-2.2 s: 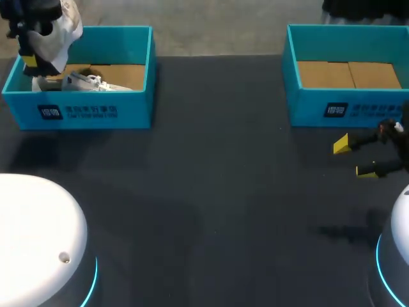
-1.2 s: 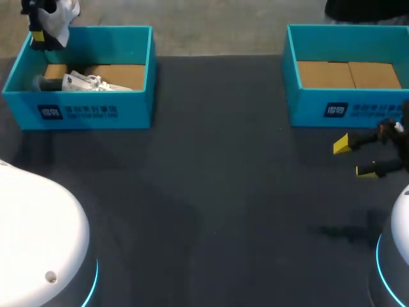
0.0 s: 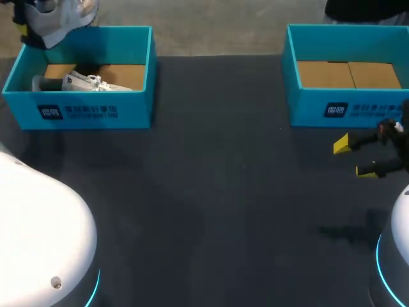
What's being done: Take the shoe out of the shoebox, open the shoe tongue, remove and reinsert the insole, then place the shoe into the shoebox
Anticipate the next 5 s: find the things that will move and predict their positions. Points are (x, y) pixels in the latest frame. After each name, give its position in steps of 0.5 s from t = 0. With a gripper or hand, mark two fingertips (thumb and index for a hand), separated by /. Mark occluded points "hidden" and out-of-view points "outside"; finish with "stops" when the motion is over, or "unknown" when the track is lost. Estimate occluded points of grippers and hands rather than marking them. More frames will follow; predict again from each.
beige and white sneaker: (59, 13) (65, 10) (68, 16) (71, 26) (75, 32) (79, 36) (81, 37) (86, 44) (89, 48) (93, 57) (95, 61)
robot's left gripper: (27, 31)/(23, 32) (17, 19)/(12, 19) (15, 20)/(9, 19) (18, 23)/(12, 22) (22, 28)/(16, 26) (29, 34)/(24, 33) (32, 35)/(27, 34) (38, 42)/(33, 41) (44, 48)/(39, 47) (49, 56)/(44, 55) (54, 64)/(49, 63)

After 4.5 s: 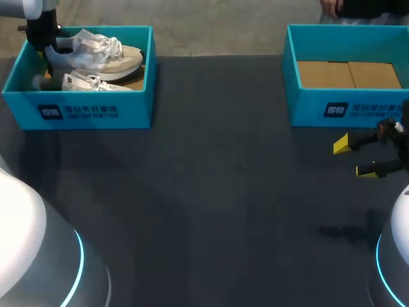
human hand: (339, 13)/(336, 19) (340, 14)/(337, 20) (343, 15)/(339, 22) (346, 18)/(341, 23) (348, 20)/(341, 25) (346, 21)/(339, 27) (347, 21)/(340, 28) (351, 22)/(344, 29) (348, 21)/(340, 28) stops
robot's left gripper: (49, 56)/(44, 55) (54, 64)/(49, 63) (59, 68)/(48, 66) (65, 59)/(46, 57) (62, 42)/(32, 41) (53, 30)/(21, 29) (52, 31)/(20, 29) (47, 34)/(15, 32) (35, 44)/(4, 43) (38, 59)/(7, 58) (38, 68)/(20, 67)

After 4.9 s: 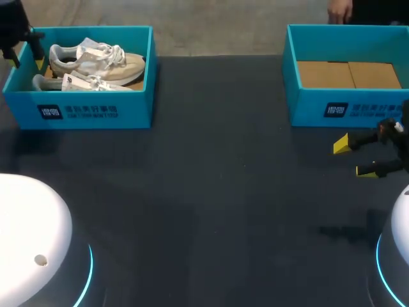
white sneaker with black logo: (86, 95) (86, 95) (86, 95) (86, 95) (86, 95) (86, 94) (84, 86) (81, 77) (79, 66) (75, 52) (73, 40)
human hand: (348, 21)/(341, 28) (346, 20)/(340, 26) (345, 18)/(340, 25) (343, 17)/(339, 24) (334, 14)/(330, 21) (325, 12)/(321, 19) (309, 20)/(302, 28) (300, 26)/(291, 36) (302, 27)/(293, 37) outside outside
robot's left gripper: (38, 66)/(18, 66) (39, 74)/(25, 73) (42, 80)/(28, 79) (45, 86)/(31, 86) (46, 92)/(33, 91) (43, 96)/(36, 95) (42, 91)/(38, 90) (36, 84)/(32, 83) (33, 73)/(28, 73) (24, 56)/(18, 55) (21, 46)/(16, 45)

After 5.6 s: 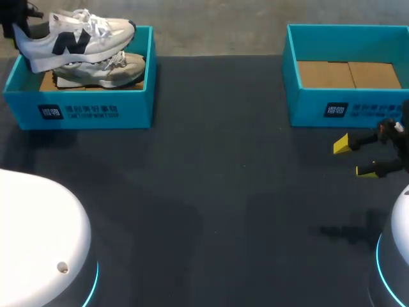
white sneaker with black logo: (73, 40) (83, 52) (101, 70) (120, 89) (147, 111) (166, 124) (180, 132) (191, 152) (197, 170) (202, 178) (204, 182)
robot's left gripper: (22, 47)/(16, 46) (29, 59)/(24, 59) (41, 78)/(35, 77) (61, 99)/(55, 98) (85, 123)/(78, 122) (106, 137)/(99, 137) (116, 142)/(109, 142) (129, 159)/(123, 159) (139, 178)/(134, 178) (149, 189)/(144, 189) (151, 191)/(145, 191)

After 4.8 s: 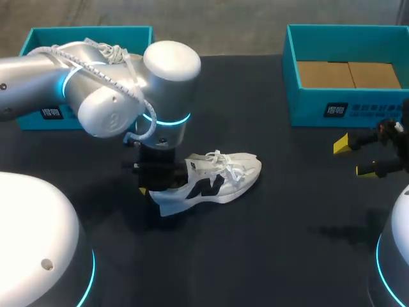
robot's left gripper: (150, 191)/(145, 191) (163, 192)/(143, 192) (168, 175)/(135, 187) (150, 165)/(119, 185) (136, 161)/(107, 186) (137, 166)/(112, 194) (123, 160)/(105, 192) (111, 159)/(101, 191) (109, 167)/(102, 197) (110, 167)/(103, 197) (113, 171)/(106, 199)

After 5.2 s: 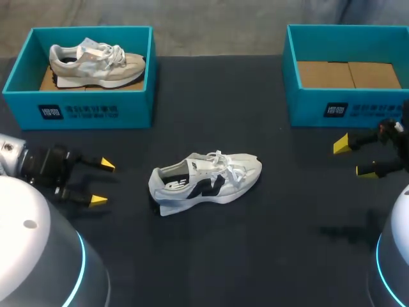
robot's left gripper: (113, 171)/(106, 199) (113, 170)/(106, 197) (113, 169)/(106, 197) (113, 168)/(107, 196) (119, 174)/(120, 200) (126, 179)/(133, 205) (140, 180)/(149, 206) (151, 179)/(160, 204) (160, 179)/(169, 203) (166, 180)/(174, 201) (168, 180)/(173, 201)

